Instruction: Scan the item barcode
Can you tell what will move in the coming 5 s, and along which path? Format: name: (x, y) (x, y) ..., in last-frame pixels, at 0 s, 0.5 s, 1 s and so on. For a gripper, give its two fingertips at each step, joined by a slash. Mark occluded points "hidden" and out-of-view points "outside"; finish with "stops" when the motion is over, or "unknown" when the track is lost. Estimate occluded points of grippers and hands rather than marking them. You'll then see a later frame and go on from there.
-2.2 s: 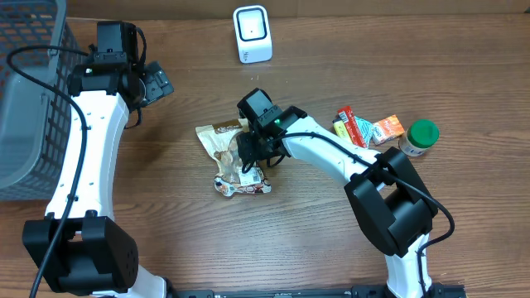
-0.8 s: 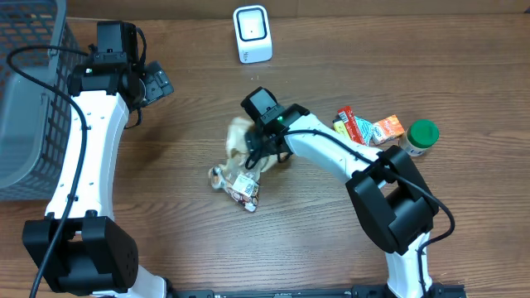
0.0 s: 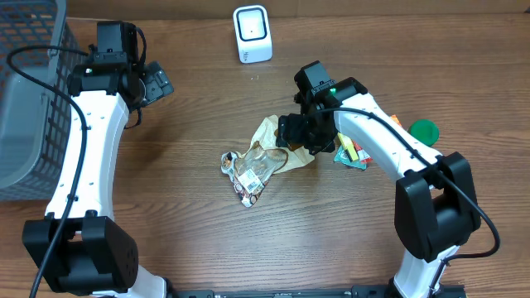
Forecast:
beige and clear snack pouch: (267, 159) (267, 159) (267, 159) (267, 159) (265, 160) (263, 162) (263, 162) (255, 159) (250, 162) (249, 166) (254, 168)
robot's right gripper: (280, 145)/(311, 146) (279, 146)/(311, 146) (278, 146)/(312, 146) (274, 147)/(305, 145) (272, 156)/(303, 152) (279, 161)/(295, 159) (282, 160)/(289, 160) (272, 152)/(291, 150) (268, 149)/(290, 143) (272, 161)/(282, 158) (265, 146)/(296, 138)

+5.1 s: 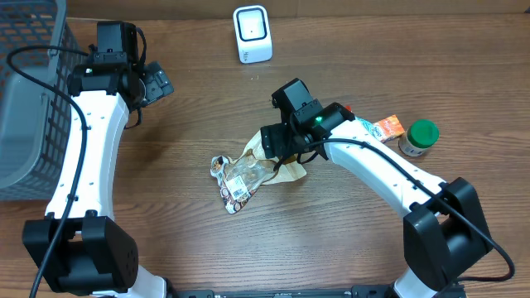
beige and clear snack pouch: (255, 168) (255, 168) (255, 168) (255, 168) (253, 171) (251, 172) (251, 163) (252, 154) (252, 154) (253, 154) (243, 125)
robot's right gripper: (266, 146)/(297, 138) (271, 143)/(302, 136) (271, 144)/(302, 136) (270, 149)/(299, 141) (269, 169)/(287, 164) (273, 168)/(281, 165) (273, 153)/(281, 151) (274, 150)/(282, 149) (274, 150)/(282, 149) (274, 150)/(282, 149) (271, 138)/(278, 136)

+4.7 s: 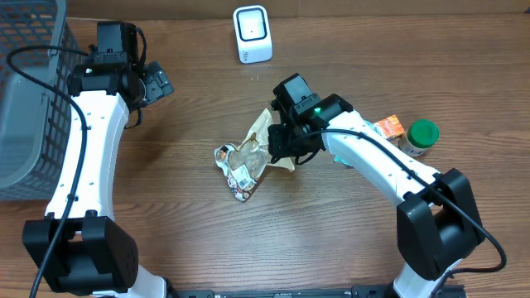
beige and clear snack pouch: (253, 155) (237, 106) hidden hidden hidden hidden (248, 24) (240, 19) (256, 71) (275, 132) (275, 132)
robot's right gripper: (275, 150)/(282, 149) (267, 99)/(275, 97) outside outside outside (255, 16)/(260, 12) (248, 38)/(253, 34) (253, 31)/(258, 27) (286, 105)/(291, 102) (281, 117)/(320, 101) (280, 118)/(319, 101)

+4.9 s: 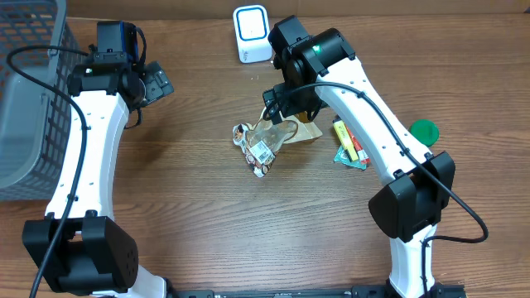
robot's right gripper: (280, 118)/(319, 101) (280, 117)/(319, 101) (280, 117)/(319, 101) (280, 117)/(319, 101) (280, 117)/(319, 101) (280, 117)/(319, 101) (280, 117)/(319, 101) (280, 117)/(319, 101) (280, 117)/(319, 101) (267, 120)/(308, 98) (276, 114)/(323, 89)

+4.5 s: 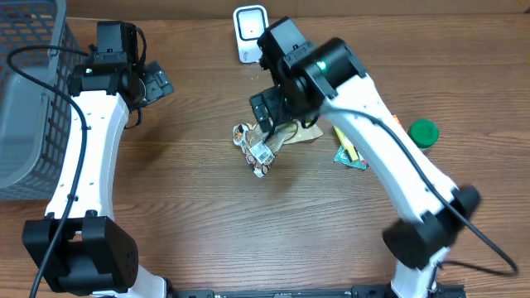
robot's right gripper: (267, 120)/(308, 98) (276, 114)/(323, 89) (341, 119)/(401, 92) (443, 178)/(516, 151) (440, 212)/(510, 186) (419, 232)/(481, 217) (421, 221)/(483, 211) (397, 164)/(464, 143) (358, 173)/(409, 152) (346, 183)/(388, 162) (346, 183)/(388, 162)

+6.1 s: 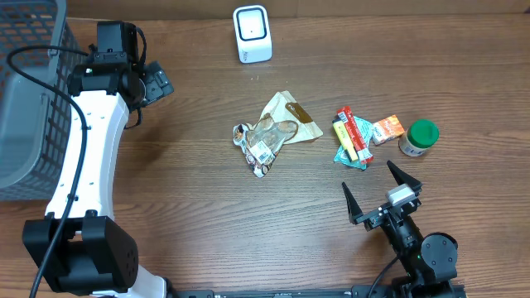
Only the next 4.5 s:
robot's left gripper: (116, 105)/(154, 82) (116, 105)/(154, 82) (116, 105)/(154, 82) (116, 105)/(154, 82) (116, 105)/(154, 82) (113, 104)/(152, 81) (47, 123)/(97, 87) (81, 175)/(124, 151) (74, 171)/(119, 166) (100, 167)/(144, 159)

